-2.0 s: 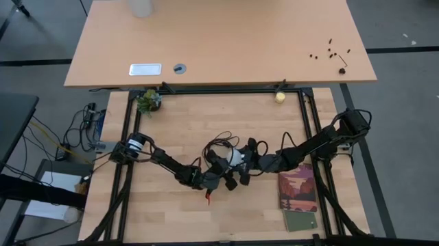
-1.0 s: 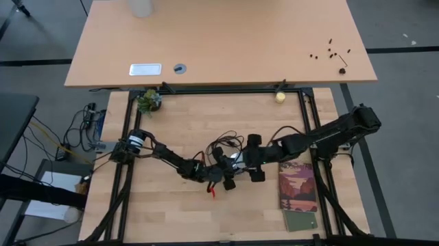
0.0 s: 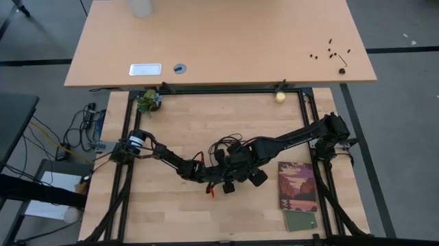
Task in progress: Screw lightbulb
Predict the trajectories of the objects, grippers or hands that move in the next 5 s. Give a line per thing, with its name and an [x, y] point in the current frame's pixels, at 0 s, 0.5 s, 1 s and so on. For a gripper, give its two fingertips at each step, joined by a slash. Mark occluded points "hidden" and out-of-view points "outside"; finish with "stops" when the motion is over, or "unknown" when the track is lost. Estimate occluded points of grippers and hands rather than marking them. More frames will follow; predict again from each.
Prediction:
robot's left gripper: [239, 164]/[241, 171] [238, 162]/[241, 170] [237, 159]/[241, 165] [236, 158]/[240, 164] [236, 158]/[240, 164] [236, 160]/[239, 166] [237, 162]/[240, 169] [237, 154]/[243, 164] [241, 153]/[245, 163] [242, 154]/[246, 161] [244, 159]/[247, 166]
robot's right gripper: [246, 174]/[236, 161] [243, 170]/[238, 158] [235, 164]/[239, 152] [235, 164]/[240, 151] [246, 167]/[246, 148] [250, 175]/[252, 157] [245, 169]/[246, 152] [244, 170]/[246, 153] [241, 166]/[244, 150] [241, 165]/[244, 149] [239, 166]/[239, 149]

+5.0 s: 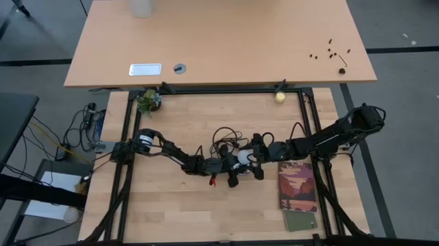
white lightbulb: [244, 157] [244, 157] [246, 152] [247, 149] [248, 151] [250, 156] [252, 159] hidden hidden hidden hidden
round silver lamp base: [241, 166] [241, 167] [242, 163] [244, 161] [245, 162] [246, 166] [248, 171] [250, 176] stops
black power cord: [233, 142] [233, 142] [231, 141] [231, 141] [232, 141] [233, 143] [235, 146] [237, 150] stops
robot's left gripper: [244, 159]/[247, 166] [244, 159]/[247, 167] [243, 155]/[246, 162] [244, 153]/[248, 159] [245, 154]/[249, 161] [246, 158]/[249, 166] [250, 165]/[252, 173] [253, 168]/[254, 176] stops
robot's right gripper: [239, 166]/[239, 149] [238, 162]/[238, 149] [237, 156]/[240, 144] [238, 149]/[244, 139] [237, 160]/[241, 147] [249, 167]/[249, 149] [255, 170]/[248, 153] [261, 177]/[250, 162] [262, 176]/[250, 167] [258, 176]/[250, 166] [250, 176]/[251, 164]

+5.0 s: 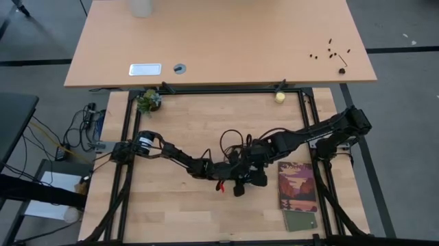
black power cord: [239, 151] [240, 151] [240, 151] [241, 150] [241, 150] [241, 150] [241, 150] [244, 150] [246, 148] stops
robot's right gripper: [250, 176]/[251, 164] [248, 171]/[255, 163] [249, 173]/[253, 157] [264, 171]/[254, 157] [262, 173]/[247, 166] [259, 172]/[248, 165] [255, 174]/[249, 163] [247, 172]/[253, 163] [246, 173]/[255, 164] [258, 172]/[264, 159] [263, 184]/[268, 168]

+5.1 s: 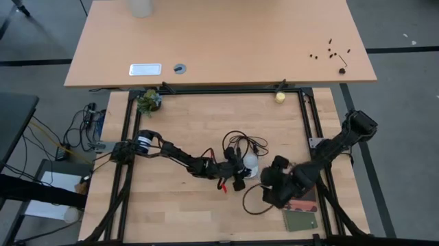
white lightbulb: [250, 161] [249, 161] [239, 166] [238, 167] [237, 167] [236, 163] [235, 160] [235, 159] [235, 157] [231, 156] hidden
round silver lamp base: [249, 170] [248, 170] [239, 173] [238, 174] [237, 174] [235, 171] [234, 168] [234, 167] [234, 166] [231, 164] hidden
black power cord: [248, 146] [248, 146] [244, 147] [244, 148] [243, 148] [240, 146] [238, 143] [239, 141] [240, 140] [237, 139] [234, 140]
robot's left gripper: [248, 162]/[250, 170] [245, 163]/[249, 170] [236, 165]/[239, 173] [233, 166]/[237, 176] [229, 163]/[233, 175] [231, 162]/[231, 174] [226, 158]/[228, 169] [222, 164]/[224, 177] [223, 162]/[221, 175] [222, 155]/[219, 167] [222, 158]/[215, 168]
robot's right gripper: [261, 185]/[266, 170] [257, 182]/[263, 168] [252, 185]/[255, 171] [249, 179]/[253, 166] [245, 182]/[247, 169] [242, 181]/[242, 168] [238, 164]/[240, 152] [236, 165]/[237, 153] [239, 173]/[239, 161] [231, 168]/[230, 156] [232, 169]/[231, 157]

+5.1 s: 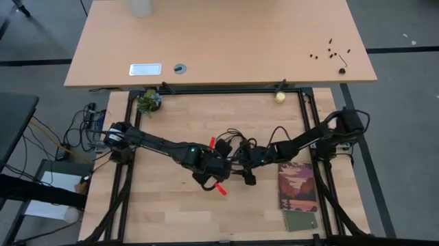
white lightbulb: hidden hidden hidden hidden [209, 150] [210, 150] [210, 149] [209, 149] [212, 149] [215, 149] [218, 148]
robot's left gripper: [223, 156]/[216, 165] [219, 149]/[212, 159] [215, 148]/[209, 159] [212, 156]/[209, 168] [205, 165]/[205, 176] [195, 162]/[198, 172] [196, 154]/[201, 162] [204, 153]/[208, 162] [212, 149]/[217, 157] [216, 150]/[220, 157] [218, 150]/[221, 157]
robot's right gripper: [231, 171]/[230, 159] [223, 174]/[222, 163] [224, 172]/[224, 160] [233, 175]/[232, 164] [235, 172]/[234, 160] [234, 163]/[234, 150] [222, 155]/[223, 143] [215, 147]/[218, 134] [220, 144]/[224, 131] [221, 143]/[226, 131] [227, 162]/[231, 150]

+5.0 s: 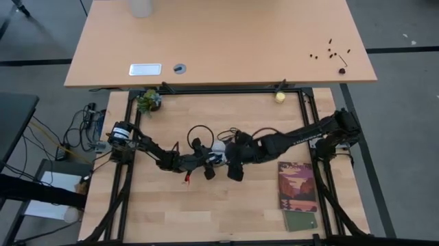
robot's right gripper: [227, 162]/[231, 150] [227, 157]/[231, 144] [226, 158]/[230, 144] [230, 163]/[233, 149] [236, 166]/[239, 151] [227, 151]/[232, 137] [220, 150]/[225, 137] [220, 152]/[223, 138] [217, 151]/[222, 137] [229, 157]/[230, 142] [229, 164]/[228, 149]

